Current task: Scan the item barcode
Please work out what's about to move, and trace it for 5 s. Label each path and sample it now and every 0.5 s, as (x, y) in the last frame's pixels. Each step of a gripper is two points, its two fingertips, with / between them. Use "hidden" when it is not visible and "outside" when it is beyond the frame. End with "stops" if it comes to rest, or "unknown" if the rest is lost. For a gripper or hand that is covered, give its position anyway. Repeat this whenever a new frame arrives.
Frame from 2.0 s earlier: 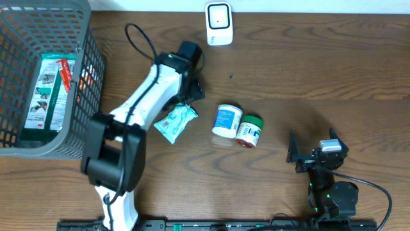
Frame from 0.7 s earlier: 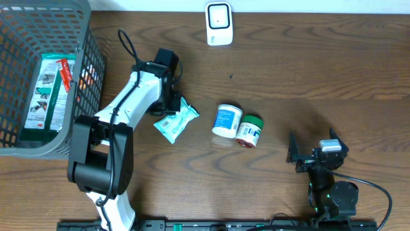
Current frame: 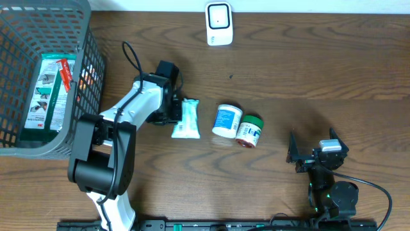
teal wipes packet: (186, 119) (202, 118) stops
robot's left gripper: (167, 123)/(173, 122) (183, 122)/(190, 122) (181, 102)/(187, 102) (191, 106)/(198, 107) (190, 103)/(198, 104) (187, 112)/(193, 113) (188, 124)/(193, 124) (129, 64)/(156, 61) (20, 71)/(51, 50) (38, 82)/(65, 66) (45, 73)/(76, 71)

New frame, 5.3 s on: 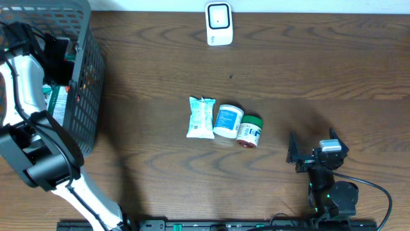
robot's left gripper: (59, 78)/(85, 79) (77, 88)/(78, 88) (54, 65)/(78, 66) (66, 75)/(89, 74) (78, 78)/(84, 78) (39, 42)/(61, 41) (57, 67)/(80, 58) (73, 68)/(95, 60) (78, 72)/(92, 67) (69, 56)/(80, 53) (24, 42)/(37, 38)

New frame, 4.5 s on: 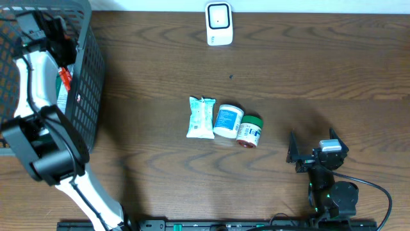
robot's left gripper: (68, 55)/(78, 52) (20, 40)/(33, 36) (100, 77)/(114, 76) (91, 72)/(120, 70) (5, 76)/(38, 59) (8, 81)/(33, 66) (22, 77)/(44, 66) (18, 79)/(39, 67) (20, 80)/(41, 68) (33, 78)/(47, 71) (34, 73)/(36, 72)

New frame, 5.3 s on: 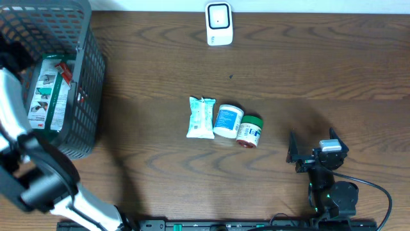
small orange box: hidden hidden (154, 116) (170, 128) (182, 135) (182, 131) (177, 129) stops
robot's left gripper: (10, 58)/(12, 56) (27, 67)/(30, 65) (139, 104)/(141, 104) (174, 125)/(176, 125) (184, 132)/(186, 132) (184, 128)/(187, 129) (178, 126)/(180, 126) (169, 123)/(190, 124) (148, 69)/(172, 68) outside/(22, 31) (33, 70)/(55, 55)

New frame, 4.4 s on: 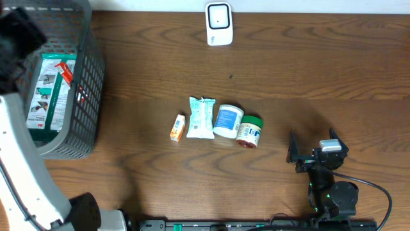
red stick sachet: (71, 81) (71, 81) (65, 76) (49, 63) (39, 52) (111, 74) (143, 111) (150, 129) (153, 134) (156, 127) (192, 147)
robot's left gripper: outside/(29, 27) (28, 68)/(51, 52) (55, 77)/(71, 66) (69, 78)/(70, 78) (22, 45)/(23, 44) (111, 74)/(113, 73) (147, 118)/(148, 118) (148, 135)/(150, 135) (154, 140)/(155, 140) (151, 122)/(152, 122) (198, 152)/(198, 153)

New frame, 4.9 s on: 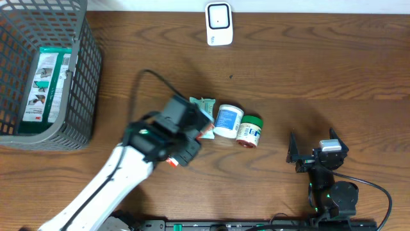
red stick sachet: (191, 145) (196, 154) (202, 164) stops
robot's left gripper: (191, 145)/(192, 146) (199, 155)/(207, 169) (199, 134)/(214, 155) (66, 20)/(104, 18) outside/(33, 56) (38, 90)/(69, 83) (46, 95)/(75, 89) (51, 96)/(66, 93) (51, 96)/(66, 93) (51, 95)/(62, 93) (54, 94)/(55, 94)

